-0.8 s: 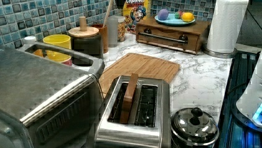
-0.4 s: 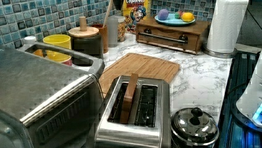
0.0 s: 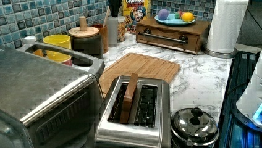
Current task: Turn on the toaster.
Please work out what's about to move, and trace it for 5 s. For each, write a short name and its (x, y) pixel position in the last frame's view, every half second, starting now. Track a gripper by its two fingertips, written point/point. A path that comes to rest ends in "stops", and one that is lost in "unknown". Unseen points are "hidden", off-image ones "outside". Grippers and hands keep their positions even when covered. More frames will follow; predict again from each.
brown wooden toast slice: (129, 99) (129, 99) (129, 99) (129, 99) (129, 99) (129, 99) (129, 99) (129, 99) (128, 103) (126, 107) (124, 109)
black robot gripper: (114, 16)/(115, 15) (122, 36)/(123, 34) (130, 46)/(131, 44) (139, 57)/(140, 53) (138, 62)/(139, 59) (136, 67)/(137, 64) (138, 71)/(138, 67) (140, 74)/(140, 70) (142, 83)/(143, 80) (140, 89)/(141, 85) (139, 90)/(140, 87)

